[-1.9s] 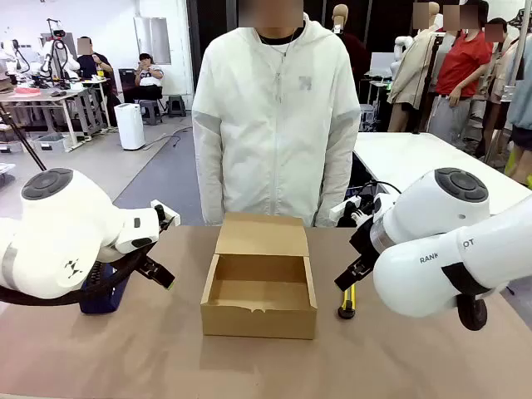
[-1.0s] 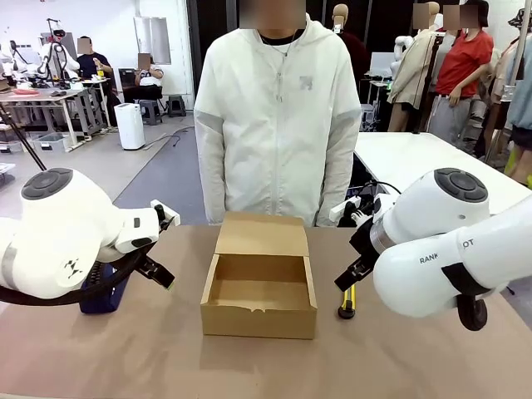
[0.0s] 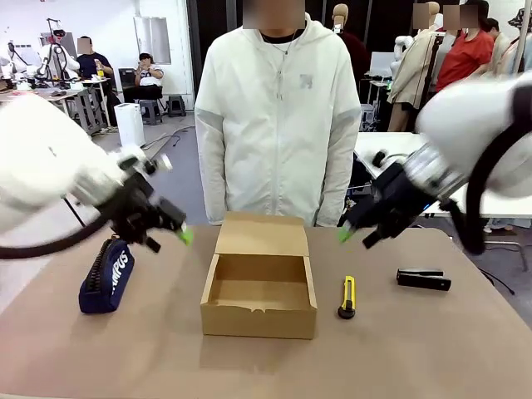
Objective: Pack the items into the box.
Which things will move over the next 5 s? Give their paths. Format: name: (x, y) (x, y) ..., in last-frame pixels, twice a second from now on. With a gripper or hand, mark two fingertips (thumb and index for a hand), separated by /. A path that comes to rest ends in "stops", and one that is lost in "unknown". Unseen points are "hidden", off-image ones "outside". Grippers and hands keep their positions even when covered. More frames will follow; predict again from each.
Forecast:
hand on the right: outside outside (310, 207)/(313, 211) (329, 236)/(347, 255) (328, 238)/(347, 257) (326, 240)/(346, 259) (325, 240)/(343, 258) (324, 236)/(334, 246) outside outside outside
robot's left gripper: (189, 244)/(160, 251) (50, 157)/(37, 195) outside outside outside stops
robot's right gripper: (365, 248)/(340, 241) (467, 213)/(457, 175) outside/(530, 198) outside outside (501, 242)/(485, 202) (398, 278)/(359, 260) (369, 295)/(329, 283) (373, 287)/(336, 287) (372, 286)/(336, 285) (378, 296)/(341, 289)

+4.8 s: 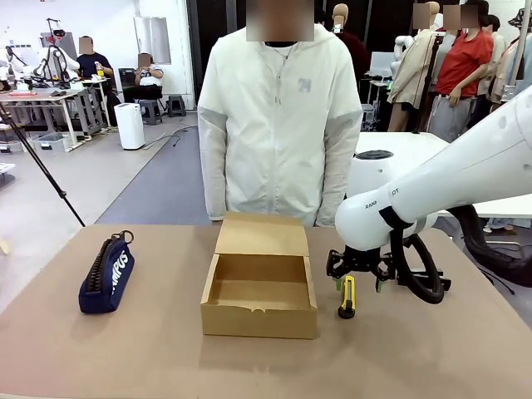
yellow utility knife: (348, 298) (348, 298) (348, 297) (346, 297) (345, 296) (338, 273) (329, 245) (291, 268) (258, 294) (261, 303) (262, 309)
robot's right gripper: (376, 289)/(339, 286) (374, 299)/(337, 291) (367, 303)/(332, 295) (358, 299)/(336, 294) (351, 298)/(341, 295) (352, 287)/(342, 286) (337, 245)/(328, 246) (295, 265)/(289, 270) (259, 293)/(254, 299) (263, 301)/(259, 308) (266, 298)/(259, 312)

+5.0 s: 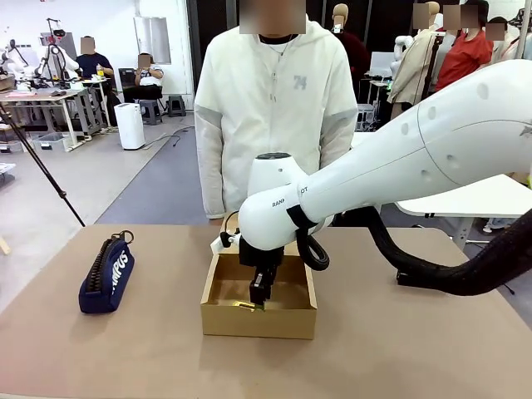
hand on the left: outside outside outside outside outside (232, 222)/(225, 229) (190, 216)/(170, 227) (158, 212)/(126, 226) (156, 213)/(124, 228) (158, 214)/(128, 227) (168, 211)/(141, 224)
robot's left gripper: outside outside outside outside outside outside outside outside outside (41, 168)/(9, 194) (99, 235)/(62, 233)
robot's right gripper: (266, 298)/(259, 312) (270, 280)/(256, 302) (294, 245)/(272, 259) (413, 220)/(383, 201) (515, 229)/(497, 185) (493, 223)/(471, 182) (499, 225)/(476, 184) stops

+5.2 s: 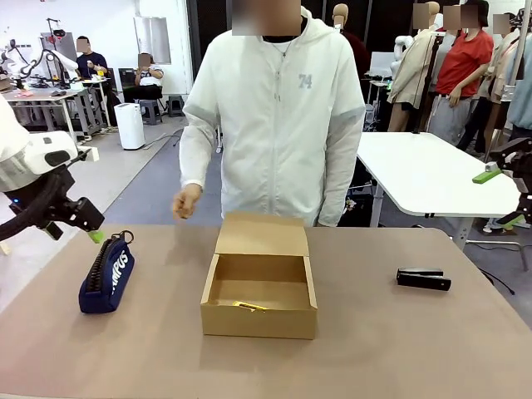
navy CAMPUS pencil case: (106, 276) (106, 276) (106, 276) (106, 276) (104, 276) (101, 277) (99, 278) (86, 263) (37, 250) (32, 246) (136, 222)
hand on the left: (185, 211)/(175, 216) (216, 229)/(210, 236) outside outside outside outside outside outside outside outside outside
robot's left gripper: (98, 239)/(61, 236) (101, 239)/(64, 237) (116, 251)/(81, 251) (116, 269)/(81, 268) (113, 277)/(79, 276) (103, 279)/(84, 278) (95, 280)/(92, 280) (83, 264)/(79, 264) (8, 246)/(4, 246) (12, 250)/(9, 251) (131, 224)/(129, 224)

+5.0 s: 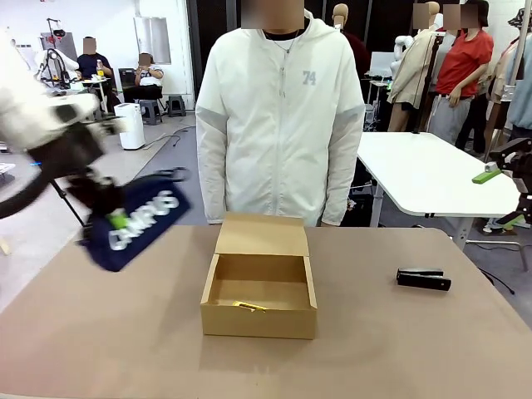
navy CAMPUS pencil case: (136, 222) (249, 220) (254, 245) (268, 251) (261, 276) (262, 298) stops
robot's left gripper: (131, 224)/(129, 224) (234, 221)/(234, 219) (247, 251)/(247, 248) (253, 249)/(253, 246) (248, 273)/(248, 271) (249, 298)/(249, 296) (249, 301)/(249, 296) (249, 293)/(247, 277) (228, 249)/(226, 232) (111, 220)/(113, 229) (69, 222)/(62, 251)

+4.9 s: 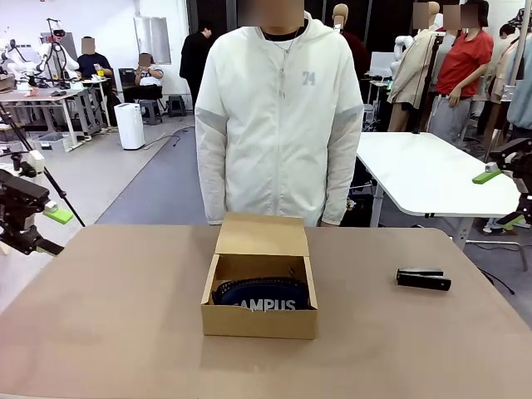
hand on the right: outside (322, 231)/(327, 238) (328, 200)/(325, 209) (342, 215)/(351, 226) (355, 229)/(377, 242) (363, 241)/(393, 254) (347, 238)/(369, 249) (332, 236)/(344, 244) (318, 234)/(323, 240) stops
robot's right gripper: (499, 225)/(476, 185) (499, 225)/(476, 185) (499, 225)/(476, 185) (499, 225)/(476, 185) (499, 225)/(476, 185) (455, 237)/(419, 222) (458, 236)/(424, 240) (453, 237)/(419, 240) (434, 234)/(424, 249) (430, 234)/(432, 254) (424, 241)/(431, 262)

